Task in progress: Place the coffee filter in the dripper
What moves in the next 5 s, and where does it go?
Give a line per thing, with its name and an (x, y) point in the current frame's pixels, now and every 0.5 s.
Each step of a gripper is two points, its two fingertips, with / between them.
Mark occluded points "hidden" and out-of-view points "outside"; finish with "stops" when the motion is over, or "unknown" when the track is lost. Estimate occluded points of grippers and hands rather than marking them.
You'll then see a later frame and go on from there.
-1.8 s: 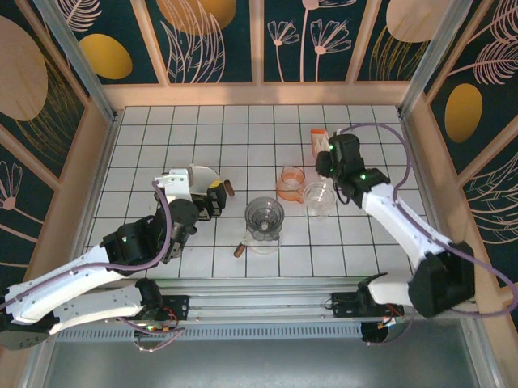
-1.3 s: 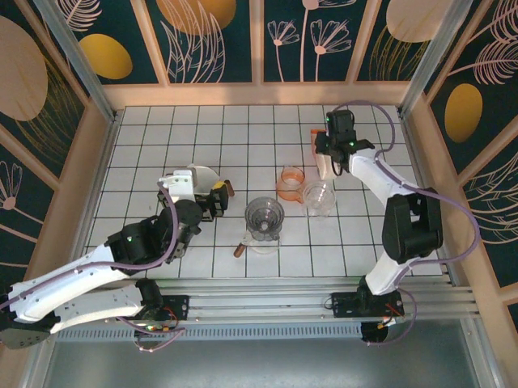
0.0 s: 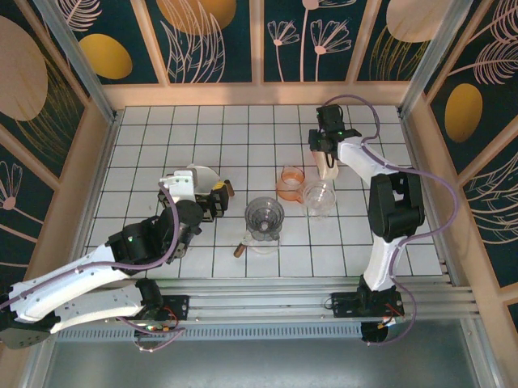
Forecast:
white paper coffee filter: (325, 158) (325, 158) (325, 158) (324, 157) (317, 155) (302, 164) (291, 195) (281, 215) (270, 218) (263, 214) (264, 213)
robot's left gripper: (184, 183)/(219, 183) (184, 183)/(219, 183) (184, 183)/(219, 183) (184, 183)/(219, 183) (184, 183)/(219, 184) (184, 184)/(219, 184) (183, 182)/(218, 183) (185, 182)/(221, 182) (185, 181)/(220, 183) (199, 184)/(233, 190) (228, 196)/(251, 205)
robot's right gripper: (317, 140)/(322, 140) (318, 140)/(321, 141) (318, 139)/(318, 139) (325, 133)/(325, 133) (326, 127)/(327, 127) (305, 144)/(306, 144) (294, 173)/(294, 173) (282, 194)/(282, 194) (273, 193)/(273, 193) (266, 193)/(267, 192) (266, 191)/(267, 191)

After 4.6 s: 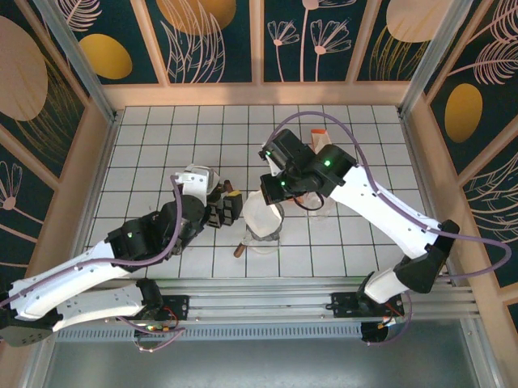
robot's left gripper: (203, 185)/(237, 192) (231, 198)/(252, 207) (236, 208)/(253, 216) (236, 210)/(252, 216) (237, 212)/(255, 219) (237, 216)/(255, 222) (233, 203)/(251, 208) (239, 208)/(254, 213) (239, 211)/(250, 213) (239, 212)/(251, 214) (238, 216)/(250, 219)
robot's right gripper: (267, 192)/(267, 192) (267, 191)/(267, 191) (266, 191)/(267, 191) (262, 196)/(281, 190) (267, 206)/(286, 200) (267, 213)/(286, 208) (266, 211)/(285, 206) (265, 211)/(284, 206) (266, 208)/(286, 202) (274, 204)/(290, 201) (277, 211)/(290, 208)

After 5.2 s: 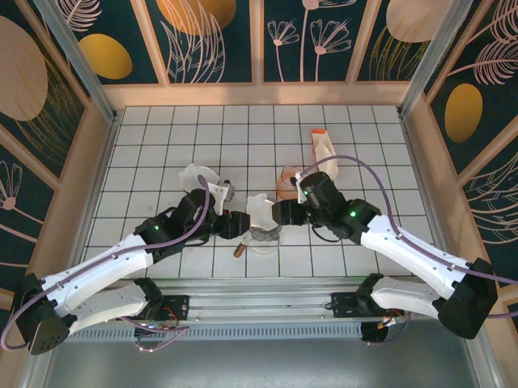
robot's left gripper: (238, 216)/(250, 218) (237, 216)/(251, 219) (237, 216)/(251, 219) (237, 216)/(251, 219) (237, 216)/(251, 219) (234, 213)/(252, 217) (232, 206)/(249, 209) (234, 212)/(246, 214) stops
robot's right gripper: (275, 210)/(291, 208) (266, 201)/(285, 197) (265, 201)/(285, 197) (263, 200)/(284, 196) (261, 205)/(282, 200) (260, 215)/(281, 210) (260, 217)/(280, 211) (260, 215)/(280, 210) (262, 207)/(283, 201) (272, 205)/(293, 200) (275, 206)/(295, 202)

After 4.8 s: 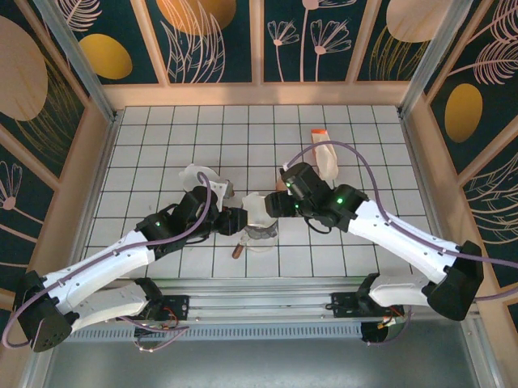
robot's left gripper: (234, 212)/(246, 214) (234, 212)/(247, 214) (233, 212)/(247, 214) (233, 212)/(247, 214) (233, 212)/(248, 214) (231, 211)/(250, 214) (229, 206)/(253, 210) (216, 204)/(241, 207) (214, 228)/(236, 231) (221, 247)/(242, 252) (231, 240)/(249, 246)
robot's right gripper: (271, 202)/(292, 198) (277, 208)/(296, 205) (273, 206)/(295, 201) (261, 201)/(282, 195) (264, 196)/(285, 191) (267, 193)/(289, 188) (271, 191)/(293, 187) (281, 190)/(304, 188) (295, 186)/(318, 187) (301, 184)/(323, 186) (308, 183)/(330, 185)

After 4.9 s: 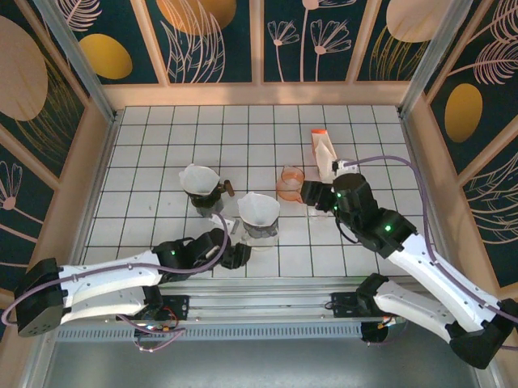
white paper coffee filter: (259, 209) (260, 207) (259, 208) (259, 209) (258, 207) (255, 202) (252, 197) (255, 190) (258, 183) (256, 170) (258, 155)
gray transparent dripper: (261, 217) (261, 216) (261, 217) (261, 218) (260, 216) (258, 211) (256, 206) (258, 199) (261, 192) (259, 178) (261, 163)
glass server with wooden handle: (258, 238) (259, 237) (259, 237) (259, 238) (259, 236) (258, 232) (257, 227) (257, 220) (258, 213) (258, 200) (260, 188)
robot's left gripper: (229, 241)/(248, 247) (236, 239)/(249, 244) (237, 236)/(249, 241) (234, 239)/(246, 244) (238, 238)/(248, 242) (239, 237)/(247, 241) (241, 231)/(250, 234) (248, 220)/(257, 222) (250, 215)/(257, 217) (251, 202)/(258, 203) (252, 188)/(261, 189)
robot's right gripper: (307, 183)/(329, 185) (310, 185)/(332, 187) (311, 186)/(332, 188) (311, 189)/(333, 191) (311, 190)/(333, 192) (311, 191)/(333, 193) (312, 191)/(334, 193) (316, 191)/(337, 193) (319, 193)/(340, 195) stops

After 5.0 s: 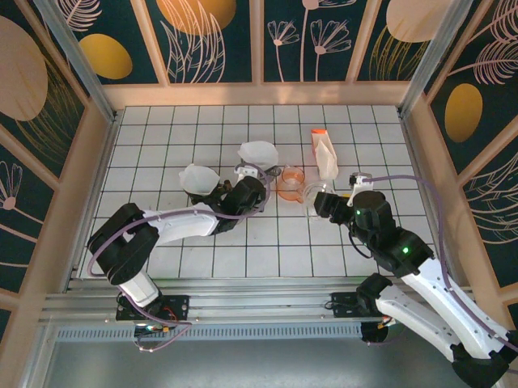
robot's left gripper: (252, 188)/(261, 189) (248, 189)/(267, 191) (245, 194)/(265, 195) (236, 136)/(254, 136) (225, 149)/(246, 152) (225, 152)/(240, 153) (226, 154)/(241, 155) (223, 153)/(243, 154) (219, 147)/(245, 146) (205, 138)/(230, 136) (204, 177)/(227, 173)
robot's right gripper: (320, 194)/(341, 196) (320, 194)/(342, 196) (316, 193)/(339, 195) (294, 178)/(315, 179) (274, 153)/(294, 153) (277, 155)/(292, 156) (275, 155)/(292, 155) (274, 153)/(293, 154) (275, 147)/(295, 147) (302, 163)/(322, 166) (301, 184)/(317, 187)

